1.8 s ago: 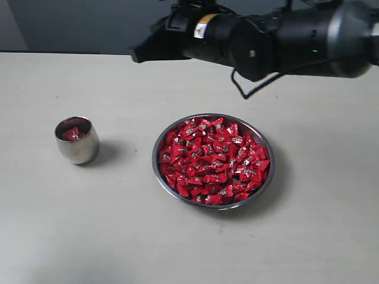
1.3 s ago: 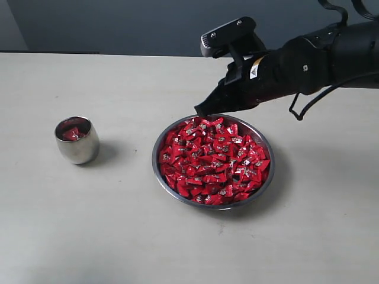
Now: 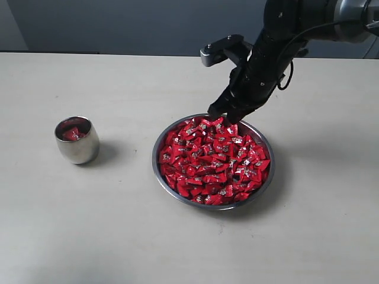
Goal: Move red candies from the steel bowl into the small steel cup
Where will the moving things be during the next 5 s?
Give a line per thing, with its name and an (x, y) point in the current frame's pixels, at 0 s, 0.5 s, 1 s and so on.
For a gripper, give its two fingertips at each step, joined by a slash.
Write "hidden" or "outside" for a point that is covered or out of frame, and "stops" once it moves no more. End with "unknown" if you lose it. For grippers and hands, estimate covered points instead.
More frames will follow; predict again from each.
red wrapped candy: (221, 149) (221, 149) (221, 149) (221, 149) (221, 149) (221, 149) hidden hidden (175, 82) (131, 59) (83, 62)
robot's right gripper: (230, 123)/(230, 123) (227, 135)/(227, 135) (224, 144)/(232, 131) (223, 150)/(229, 137) (214, 155)/(219, 142) (217, 152)/(221, 140) (218, 160)/(223, 149) (219, 159)/(222, 151) (206, 123)/(211, 115) (124, 38)/(133, 36) (58, 63)/(67, 58)

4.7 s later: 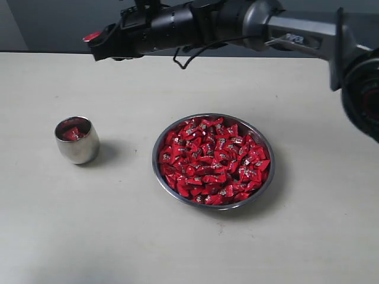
red wrapped candy: (93, 38) (74, 83) (65, 112) (69, 120) (69, 126) (74, 127) stops
robot's right gripper: (87, 49)/(96, 46) (61, 95)/(69, 90) (61, 120)/(68, 114) (68, 126)/(77, 115) (65, 117)/(77, 104) (64, 49)/(64, 49) (146, 7)/(146, 7) (239, 38)/(239, 38) (251, 49)/(251, 49) (273, 39)/(273, 39) (320, 44)/(320, 44)

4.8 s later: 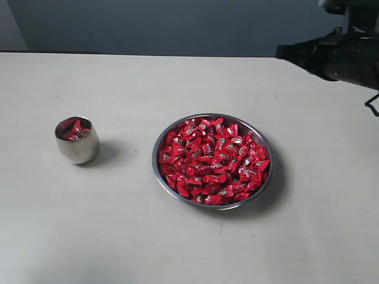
robot's right gripper: (310, 54)/(310, 54) (293, 40)/(293, 40) (276, 18)/(276, 18) (274, 39)/(274, 39) (245, 8)/(245, 8) (249, 2)/(249, 2) (249, 6)/(249, 6) (252, 49)/(253, 49) (221, 14)/(221, 14) outside (239, 2)/(239, 2)

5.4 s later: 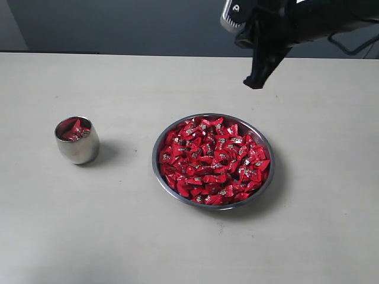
red wrapped candy: (214, 178) (214, 178) (214, 178) (214, 178) (214, 178) (214, 178) (214, 178) (214, 179) (210, 171) (198, 145) (186, 119)
robot's right gripper: (238, 43)/(238, 43) (215, 20)/(215, 20) (218, 81)/(218, 81) (219, 135)/(237, 126) (215, 142)/(232, 130) (194, 167)/(206, 150) (197, 171)/(200, 150) (204, 183)/(202, 161) (202, 175)/(202, 170) (208, 165)/(208, 164) (191, 122)/(191, 122)

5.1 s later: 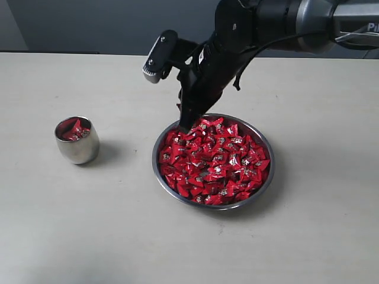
red wrapped candy: (183, 112) (138, 87) (79, 101) hidden hidden (69, 128) stops
robot's right gripper: (183, 112)/(183, 112) (135, 90)/(136, 89) (70, 102)/(70, 101) (63, 117)/(63, 117) (62, 122)/(66, 118) (63, 125)/(73, 113) (78, 80)/(78, 79) (137, 78)/(137, 78) (214, 103)/(214, 103) (218, 133)/(218, 133) (202, 151)/(202, 151)

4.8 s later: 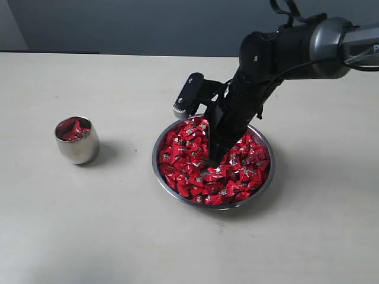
red wrapped candy: (203, 165) (203, 165) (203, 165) hidden hidden hidden hidden (72, 104) (75, 123) (75, 127) (75, 127)
robot's right gripper: (209, 150)/(209, 150) (201, 155)/(201, 154) (197, 166)/(199, 147) (201, 168)/(203, 156) (204, 162)/(205, 155) (190, 125)/(194, 118) (115, 71)/(122, 67) (47, 110)/(54, 105) (58, 119)/(64, 115) (57, 125)/(63, 120) (55, 126)/(64, 118)

